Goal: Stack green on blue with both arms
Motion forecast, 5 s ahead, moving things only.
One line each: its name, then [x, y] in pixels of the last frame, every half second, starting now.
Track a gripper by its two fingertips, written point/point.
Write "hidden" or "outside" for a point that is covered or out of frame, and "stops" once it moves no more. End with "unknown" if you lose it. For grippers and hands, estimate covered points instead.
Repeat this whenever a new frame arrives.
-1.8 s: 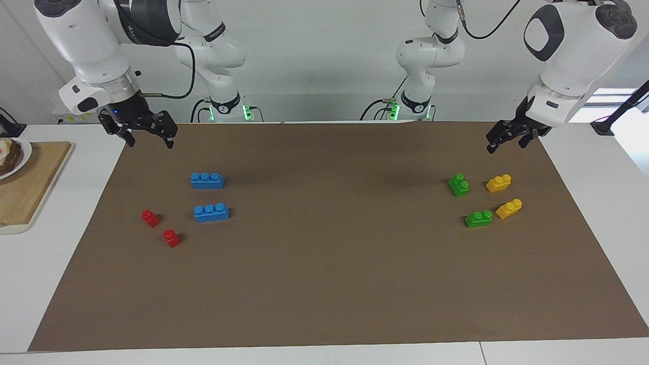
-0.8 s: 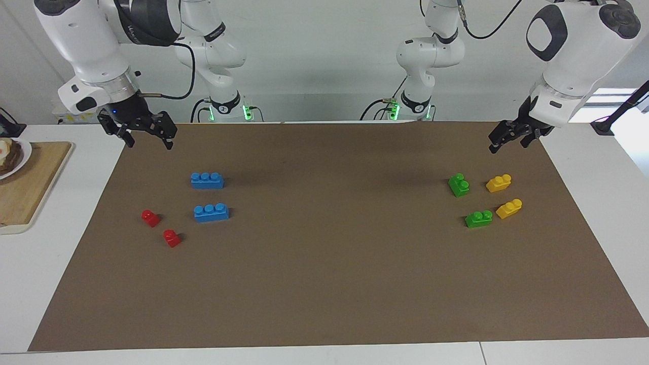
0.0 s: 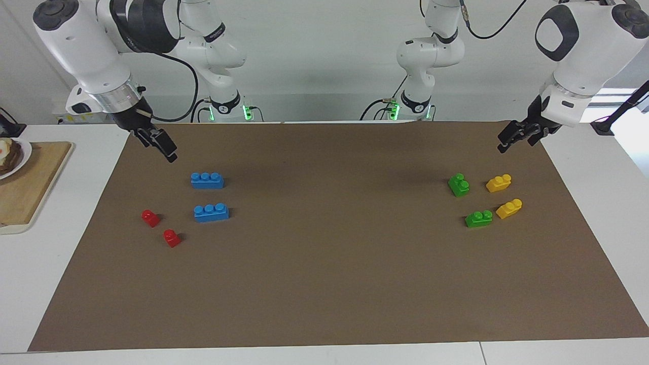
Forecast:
robot's left gripper: [503, 150]/[531, 143] [497, 156]/[523, 149] [491, 163]/[517, 156] [488, 165]/[514, 158] [481, 171]/[506, 164] [473, 174]/[496, 168] [458, 182]/[482, 176] [450, 187]/[475, 184] [449, 187]/[471, 184] [450, 187]/[467, 185] [456, 187]/[465, 185]
robot's right gripper: [150, 145]/[173, 160] [165, 158]/[174, 178] [177, 176]/[178, 199] [188, 189]/[186, 212] [195, 197]/[193, 220] [196, 201]/[195, 224] [198, 204]/[197, 226] [202, 206]/[201, 226] [203, 210]/[203, 224] [203, 213]/[203, 222] [220, 212]/[220, 221]

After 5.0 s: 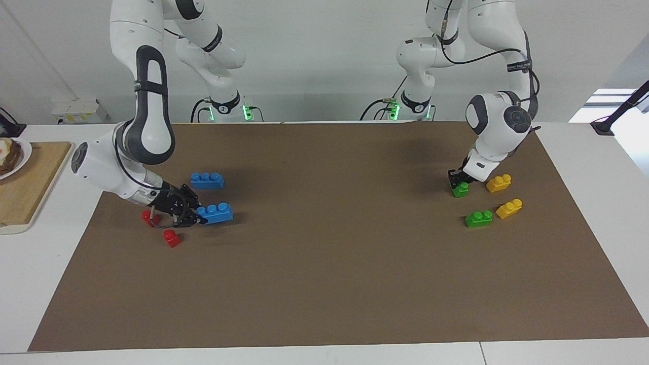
blue brick: [215, 213] [287, 200] [316, 201] [332, 202] [338, 202] stops
green brick: [459, 187] [475, 178] [469, 176] [454, 177] [431, 183] [395, 190] [349, 195] [346, 195] stops
robot's left gripper: [456, 187]/[464, 185] [470, 179]/[478, 176] [466, 180]/[473, 174] [453, 182]/[456, 174] [426, 193]/[422, 184] [391, 200]/[386, 191] [356, 201]/[353, 192] [348, 204]/[345, 195] [343, 201]/[340, 193] stops
robot's right gripper: [219, 212]/[219, 221] [286, 198]/[286, 207] [308, 199]/[309, 208] [326, 199]/[327, 207] stops

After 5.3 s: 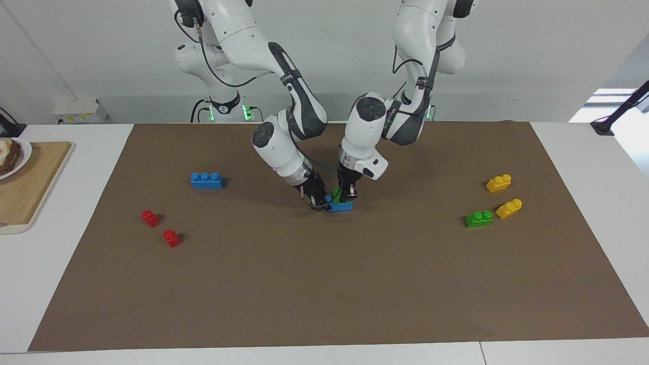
robot's left gripper: [342, 202]/[340, 194] [368, 213]/[358, 191] [402, 193]/[397, 169] [459, 178]/[459, 155] [498, 168]/[502, 149] [500, 155]/[523, 142] [491, 150]/[518, 141] [481, 150]/[510, 143] [480, 150]/[508, 143] [481, 150]/[510, 143] [483, 150]/[514, 145]
robot's right gripper: [328, 201]/[329, 209] [325, 198]/[326, 214] [315, 195]/[313, 219] [285, 192]/[283, 216] [242, 196]/[256, 213] [191, 178]/[219, 186] [165, 159]/[198, 163] [156, 155]/[190, 159] [154, 153]/[189, 157] [150, 153]/[185, 156] [147, 153]/[183, 155]

